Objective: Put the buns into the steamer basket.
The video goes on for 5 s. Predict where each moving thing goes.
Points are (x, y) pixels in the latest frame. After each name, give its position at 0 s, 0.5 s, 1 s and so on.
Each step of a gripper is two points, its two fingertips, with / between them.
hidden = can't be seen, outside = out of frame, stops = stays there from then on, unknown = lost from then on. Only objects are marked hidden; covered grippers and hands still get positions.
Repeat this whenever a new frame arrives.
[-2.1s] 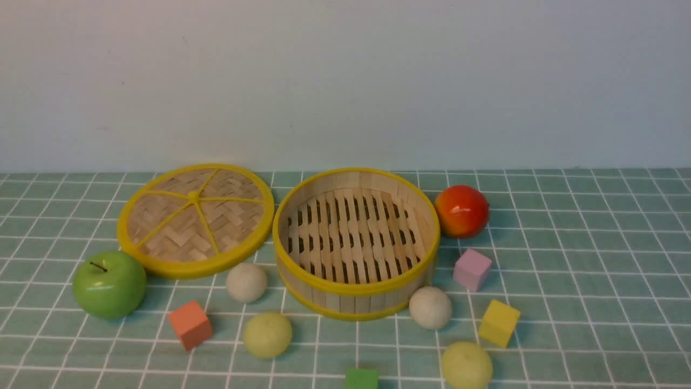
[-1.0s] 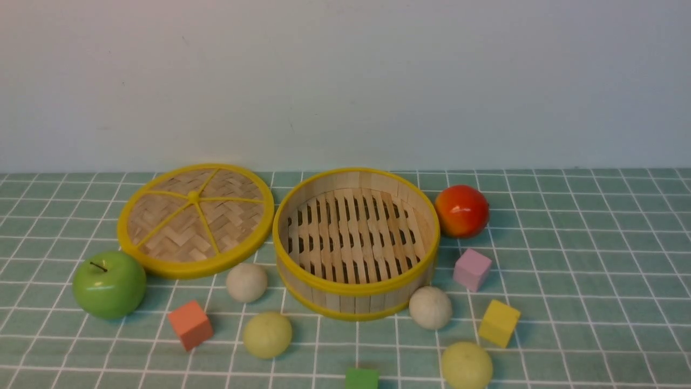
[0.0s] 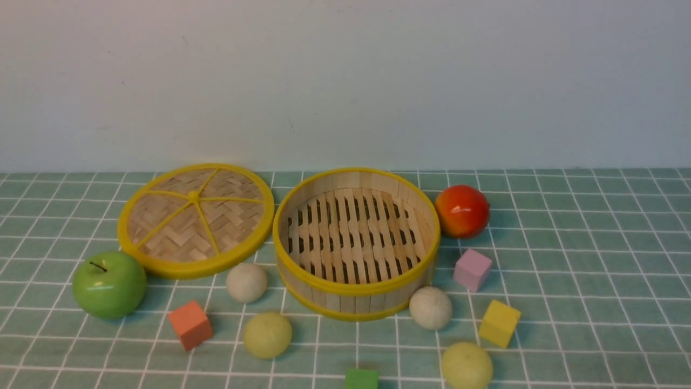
robot's left gripper: outside outside outside (141, 319)/(165, 313) (202, 338)/(226, 341) (225, 285)/(248, 285) (257, 308)/(279, 309) (262, 327)/(284, 330) (261, 330)/(282, 333) (247, 314)/(269, 317) (251, 309)/(273, 312)

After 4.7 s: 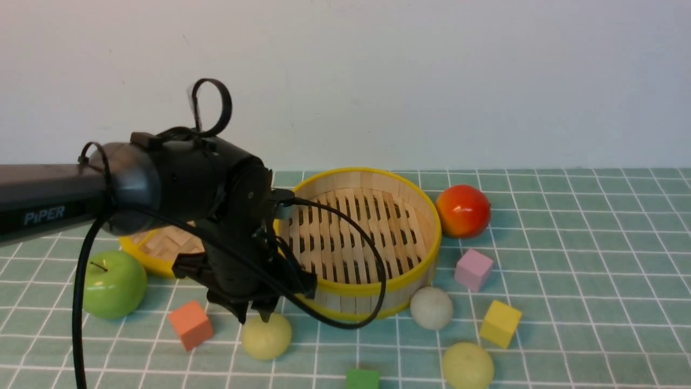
yellow bun: (266, 336) (266, 336) (266, 337) (267, 337) (275, 310) (306, 274) (326, 252) stops
robot's left gripper: (247, 310)/(268, 313) (253, 310)/(275, 313) (255, 314)/(277, 317) (257, 324)/(275, 326) (276, 271)/(276, 271) (325, 226)/(325, 226) (306, 229)/(333, 228) (201, 216)/(224, 217) (230, 270)/(252, 270) (236, 271)/(257, 271) (239, 277)/(258, 278)

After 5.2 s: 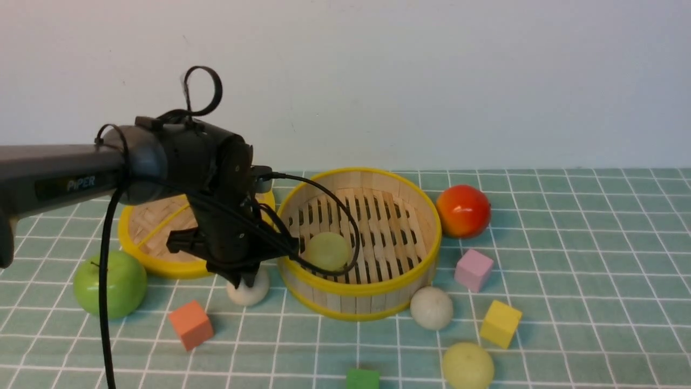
white bun: (248, 286) (274, 193) (343, 200) (337, 213) stops
robot's left gripper: (243, 279)/(253, 279) (277, 181)/(278, 181) (335, 200)/(343, 201) (254, 116)/(304, 121) outside outside outside outside outside stops

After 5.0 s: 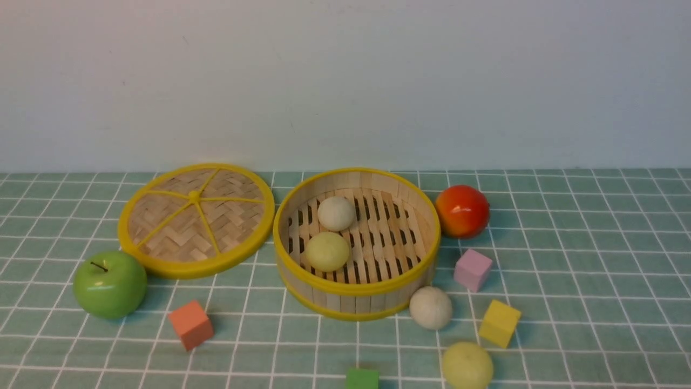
white bun: (431, 308) (431, 308) (431, 308) (431, 308) (431, 308) (431, 308) (431, 308) (428, 299) (414, 242) (397, 207) (398, 205)
robot's right gripper: outside outside outside (675, 282)/outside (457, 279)/(475, 275) (430, 298)/(448, 294) (424, 298)/(441, 295) (431, 304)/(434, 304) (419, 258)/(420, 258) (395, 182)/(396, 182) (394, 192)/(407, 190)

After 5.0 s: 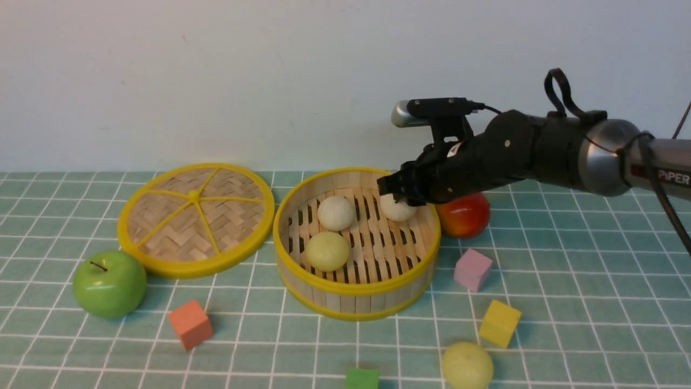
yellow bun: (466, 366) (466, 366) (466, 366) (467, 367) (456, 349) (425, 305) (394, 260) (385, 251) stops
robot's right gripper: (394, 192)/(407, 190) (429, 190)/(464, 179) (465, 338)/(487, 333) (452, 348)/(473, 345) (453, 353)/(472, 351) (449, 313)/(450, 313) (388, 218)/(390, 218) (372, 228)/(401, 227) (447, 224)/(467, 218) (535, 306)/(536, 306) (624, 226)/(625, 226)

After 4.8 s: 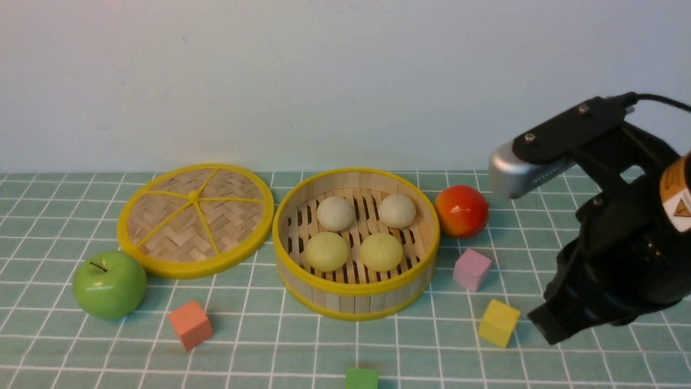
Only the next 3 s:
robot's right gripper: (553, 304)/(554, 303) outside outside outside stops

